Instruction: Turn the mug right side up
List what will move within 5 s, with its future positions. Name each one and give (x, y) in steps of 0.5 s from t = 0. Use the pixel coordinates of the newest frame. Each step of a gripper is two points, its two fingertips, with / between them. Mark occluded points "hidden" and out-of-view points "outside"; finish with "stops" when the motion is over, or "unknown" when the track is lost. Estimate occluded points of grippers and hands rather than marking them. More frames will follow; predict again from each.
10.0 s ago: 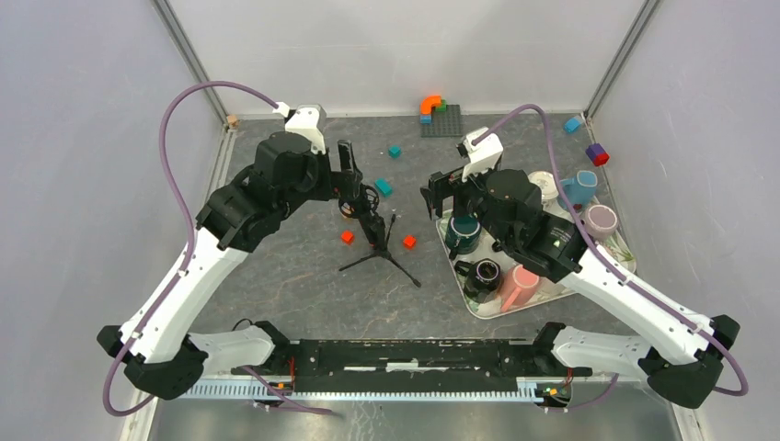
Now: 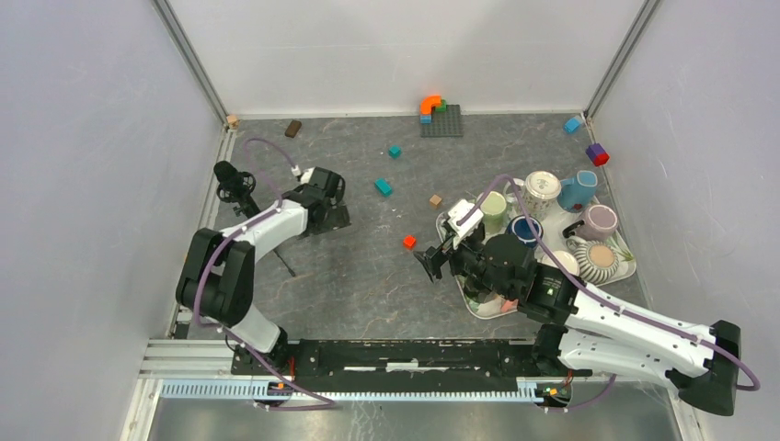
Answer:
dark green mug: hidden (463, 233) (463, 233) hidden hidden hidden hidden hidden hidden (415, 159) (404, 144)
robot's left gripper: (309, 232)/(340, 224) (346, 222)/(380, 222) (381, 243)/(412, 251) (436, 235)/(467, 246) (449, 240)/(465, 245) (452, 242)/(463, 245) (452, 241)/(461, 244) (453, 240)/(457, 242) (440, 211)/(444, 212) (403, 177)/(407, 177) (397, 164)/(401, 164)
robot's right gripper: (414, 251)/(443, 224) (437, 237)/(474, 222) (459, 228)/(500, 224) (475, 202)/(517, 198) (486, 196)/(527, 192) (481, 199)/(521, 195) (477, 202)/(517, 196) (473, 205)/(512, 198) (456, 210)/(493, 198) (411, 215)/(439, 195) (411, 207)/(418, 196)

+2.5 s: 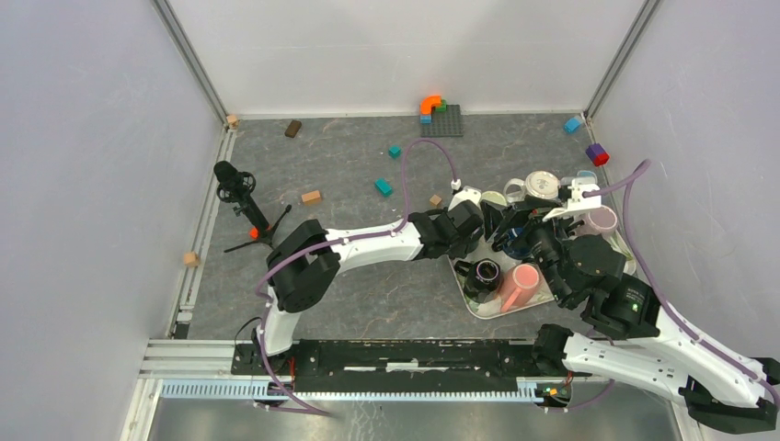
dark green mug: hidden hidden hidden hidden (416, 160) (403, 145) (418, 139) (425, 138) (428, 136) (427, 142) (427, 143)
robot's left gripper: (452, 242)/(463, 246) (452, 240)/(461, 244) (453, 241)/(457, 242) (442, 215)/(447, 216) (405, 179)/(410, 179) (395, 164)/(400, 164) (411, 160)/(415, 160) (419, 160)/(422, 160) (422, 159)/(424, 159) (420, 166)/(422, 165) (419, 167)/(421, 167)
robot's right gripper: (481, 199)/(522, 195) (477, 202)/(518, 196) (473, 204)/(513, 198) (459, 209)/(496, 198) (410, 220)/(438, 199) (410, 208)/(419, 196) (414, 198)/(410, 189) (416, 185)/(411, 179) (415, 178)/(410, 174) stops

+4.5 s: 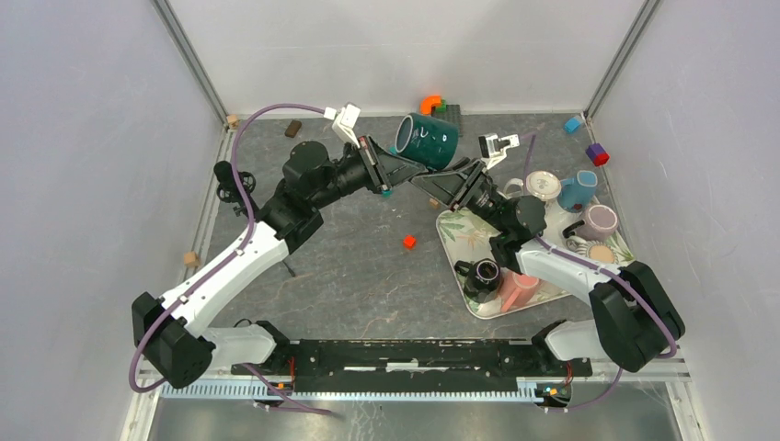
dark green mug: (427, 143) (427, 144) (427, 144) (423, 141) (417, 140) (410, 149) (407, 154) stops
robot's left gripper: (420, 165)/(422, 165) (419, 167)/(421, 167) (412, 171)/(425, 172) (380, 193)/(404, 195) (357, 214)/(384, 216) (355, 221)/(383, 223) (353, 227)/(380, 229) (354, 230)/(381, 233) (355, 232)/(383, 234) (358, 232)/(385, 234) (388, 235)/(415, 244)
robot's right gripper: (413, 177)/(410, 175) (410, 178)/(409, 177) (412, 179)/(414, 178) (419, 170)/(422, 169) (424, 168)/(428, 167) (422, 175)/(426, 173) (417, 178)/(421, 177) (420, 183)/(424, 182) (418, 180)/(425, 178) (412, 179)/(434, 170) (436, 165)/(469, 156)

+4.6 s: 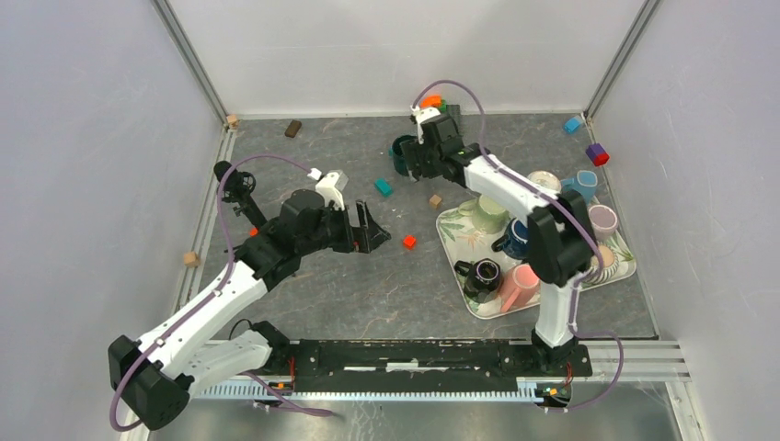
black mug: (481, 279) (481, 279) (481, 279) (482, 279) (484, 280) (483, 272) (479, 256) (478, 249) stops
robot's left gripper: (361, 233)/(389, 235) (403, 237)/(429, 252) (442, 241)/(454, 269) (464, 257)/(467, 286) (467, 265)/(469, 285) (465, 266)/(466, 271) (456, 250)/(458, 255) (454, 243)/(459, 253) (461, 243)/(467, 262) stops
robot's right gripper: (414, 171)/(440, 162) (449, 165)/(485, 158) (489, 154)/(532, 151) (502, 153)/(546, 151) (498, 158)/(541, 156) (496, 161)/(538, 159) (493, 163)/(534, 161) (491, 165)/(533, 163) (490, 165)/(531, 163) (489, 169)/(530, 166) (488, 171)/(528, 168)

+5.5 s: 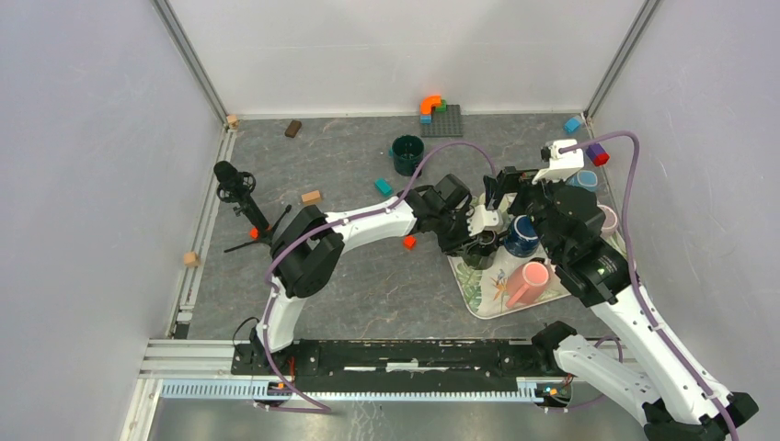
black mug: (480, 249) (481, 249) (474, 249) (461, 218) (443, 173) (439, 145) (439, 135) (440, 132) (443, 133) (444, 135) (438, 139)
robot's left gripper: (464, 245)/(465, 256) (465, 249)/(466, 253) (458, 253)/(459, 257) (447, 228)/(450, 231) (431, 186)/(434, 189) (427, 161)/(431, 164) (426, 152)/(430, 155) (431, 152)/(434, 154) (434, 154)/(437, 156) (436, 156)/(439, 159) (431, 160)/(434, 163)
robot's right gripper: (487, 174)/(527, 171) (487, 177)/(527, 173) (485, 179)/(524, 175) (477, 182)/(514, 173) (441, 205)/(466, 184) (428, 216)/(443, 194) (423, 214)/(431, 197) (428, 198)/(426, 181) (432, 179)/(425, 164) (426, 172)/(425, 169) (425, 174)/(425, 171)

